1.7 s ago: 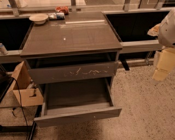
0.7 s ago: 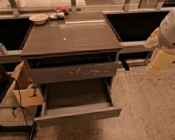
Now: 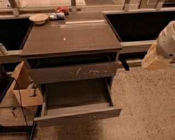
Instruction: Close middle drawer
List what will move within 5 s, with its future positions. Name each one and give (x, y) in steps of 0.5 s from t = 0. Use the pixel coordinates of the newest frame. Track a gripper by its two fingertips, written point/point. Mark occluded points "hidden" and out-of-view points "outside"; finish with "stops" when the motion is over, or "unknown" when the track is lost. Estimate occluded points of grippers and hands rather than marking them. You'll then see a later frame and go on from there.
robot gripper: (142, 68)/(142, 64) (139, 77)/(138, 74) (135, 85)/(134, 82) (131, 92)/(131, 89) (126, 97)/(126, 94) (121, 104)/(121, 101) (117, 108)/(117, 106) (114, 113)/(114, 110) (112, 119)/(112, 116) (106, 125)/(106, 123) (102, 129)/(102, 127)

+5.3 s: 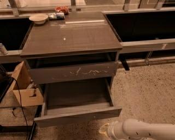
grey wooden drawer: (78, 101) (78, 101) (78, 101) (78, 101) (78, 101) (78, 100) (77, 98) (77, 95) (77, 92) (76, 89) (76, 86)
robot gripper: (99, 132)/(100, 130) (99, 131)/(99, 129) (98, 129)/(98, 127) (96, 126)/(97, 124) (95, 123)/(95, 121) (92, 118)/(93, 116) (90, 115)/(91, 114) (88, 112)/(88, 111) (86, 109)/(86, 108) (83, 107)/(83, 105) (81, 105)/(81, 104)

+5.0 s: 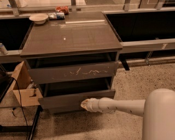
grey wooden drawer: (76, 86) (76, 85) (75, 83) (75, 82) (75, 81) stops
robot gripper: (81, 105)/(81, 104) (80, 103)/(80, 101) (80, 101)/(80, 99) (80, 99)/(80, 97) (79, 97)/(80, 96) (79, 96)/(79, 95) (78, 96)/(79, 94) (80, 98)/(80, 96) (81, 100)/(82, 98) (82, 101)/(83, 99) (82, 101)/(83, 99)

